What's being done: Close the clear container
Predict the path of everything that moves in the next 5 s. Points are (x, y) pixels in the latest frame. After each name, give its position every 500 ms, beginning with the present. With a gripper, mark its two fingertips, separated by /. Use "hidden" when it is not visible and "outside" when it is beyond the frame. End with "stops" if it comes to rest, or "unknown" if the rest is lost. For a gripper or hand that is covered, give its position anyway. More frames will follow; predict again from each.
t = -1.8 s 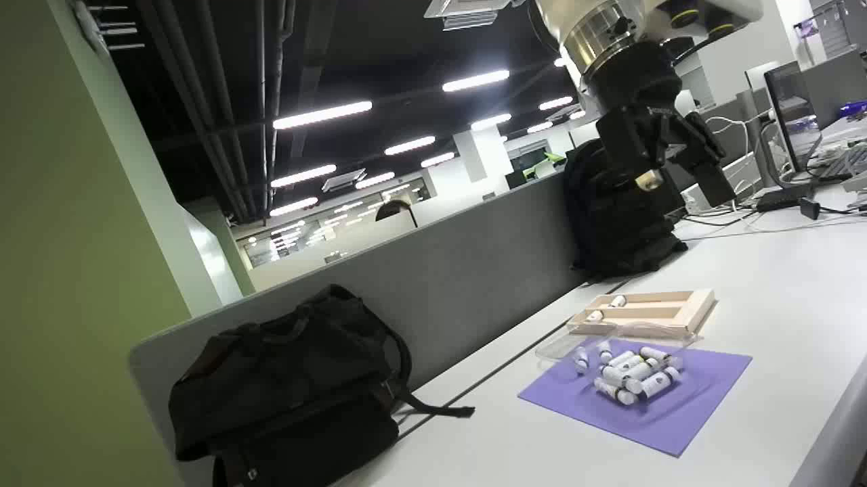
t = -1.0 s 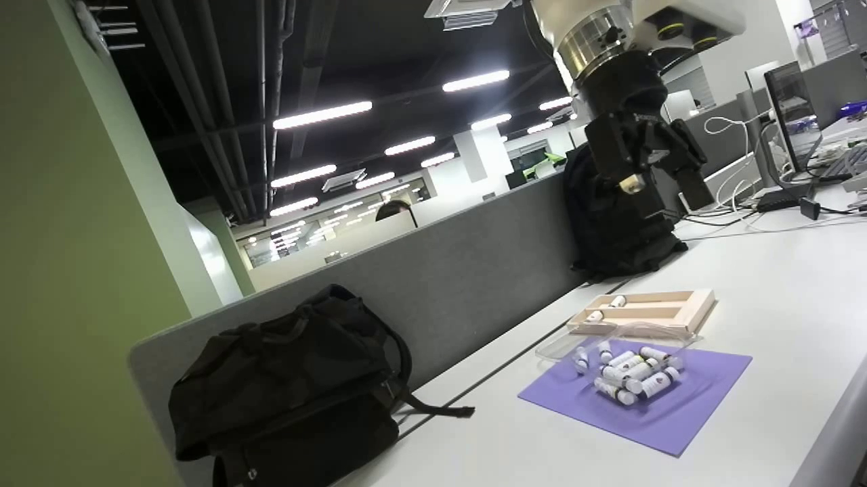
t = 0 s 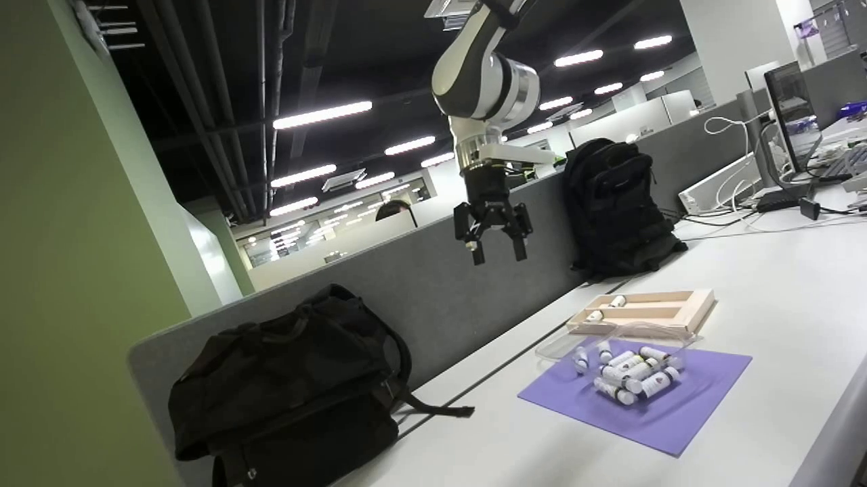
gripper: (520, 261)/(482, 265) (498, 265)/(461, 273) (508, 268)/(477, 281) (509, 287)/(489, 310) (509, 290)/(489, 314) (506, 289)/(489, 313) (509, 304)/(499, 334) (524, 329)/(519, 362) (527, 331)/(523, 364) (533, 334)/(529, 367) (542, 337)/(537, 370)

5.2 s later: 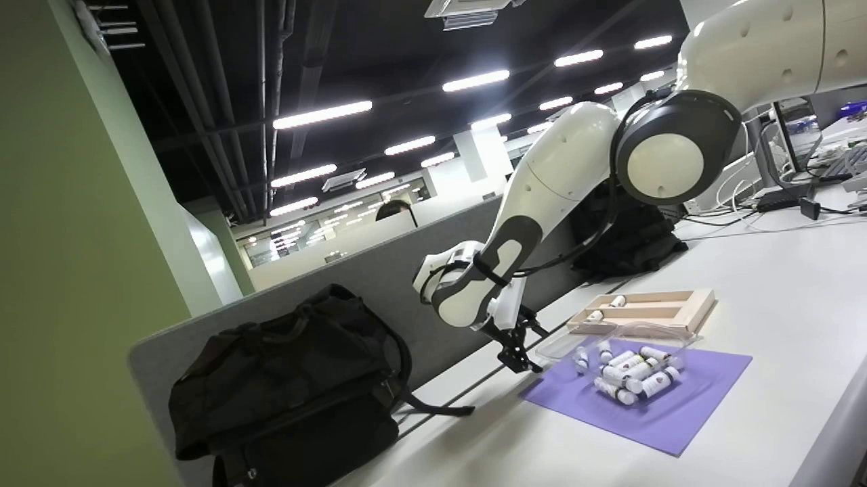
clear plastic container of small bottles: (618, 363) (618, 363) (618, 363) (622, 358) (626, 354) (630, 350) (632, 350) stops
gripper: (545, 337)/(539, 370) (552, 334)/(546, 367) (555, 328)/(550, 361) (556, 316)/(551, 349) (562, 310)/(557, 342) (570, 299)/(565, 331) (576, 293)/(570, 325) (583, 291)/(575, 324) (594, 294)/(582, 327) (602, 302)/(589, 335) (610, 296)/(598, 331)

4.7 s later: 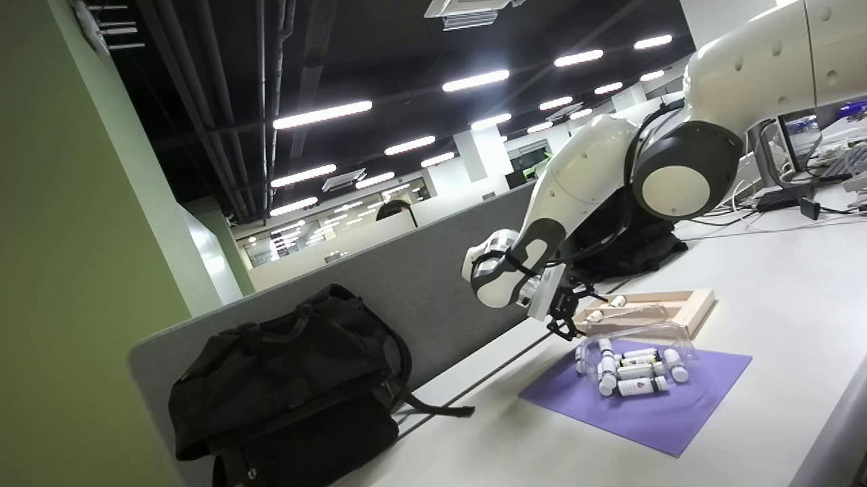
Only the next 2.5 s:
gripper: (605, 302)/(592, 336) (612, 289)/(601, 325) (613, 269)/(606, 306) (605, 255)/(599, 292) (598, 273)/(592, 313) (587, 291)/(576, 330)

